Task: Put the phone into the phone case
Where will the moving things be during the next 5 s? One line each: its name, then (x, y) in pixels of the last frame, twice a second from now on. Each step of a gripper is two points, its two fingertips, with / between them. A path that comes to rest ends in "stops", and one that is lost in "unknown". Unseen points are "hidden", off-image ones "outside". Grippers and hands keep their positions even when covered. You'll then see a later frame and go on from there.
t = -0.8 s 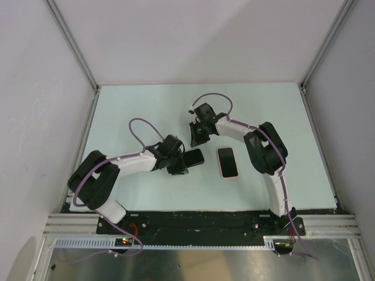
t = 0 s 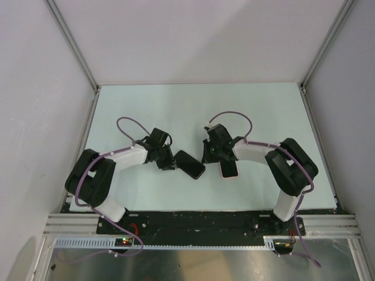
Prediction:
robot's left gripper: (175, 167)/(177, 166) (172, 163)/(175, 162) (180, 170)/(183, 169) (181, 172)/(184, 171) (183, 172)/(186, 171) (183, 172)/(186, 171) (183, 173)/(186, 172) (185, 175)/(188, 174) (185, 175)/(187, 174) (185, 174)/(187, 174) (179, 167)/(181, 166)
robot's right gripper: (202, 162)/(202, 162) (208, 169)/(211, 169) (201, 170)/(205, 170) (200, 170)/(202, 170) (200, 171)/(201, 171) (194, 171)/(194, 171) (194, 170)/(197, 169) (201, 171)/(204, 170) (200, 171)/(202, 171) (200, 171)/(201, 170) (197, 172)/(205, 171)

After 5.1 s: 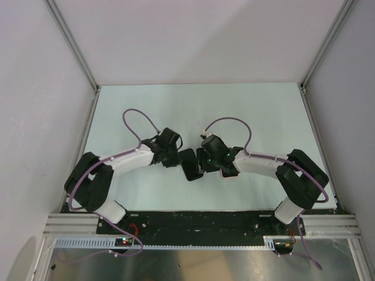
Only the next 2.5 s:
robot's left gripper: (177, 164)/(180, 163) (175, 154)/(179, 153) (177, 155)/(180, 154) (178, 154)/(180, 153) (165, 135)/(181, 131) (152, 139)/(171, 135)
robot's right gripper: (197, 170)/(205, 168) (194, 159)/(202, 158) (192, 158)/(197, 157) (191, 157)/(198, 156) (194, 135)/(209, 134) (209, 140)/(227, 141)

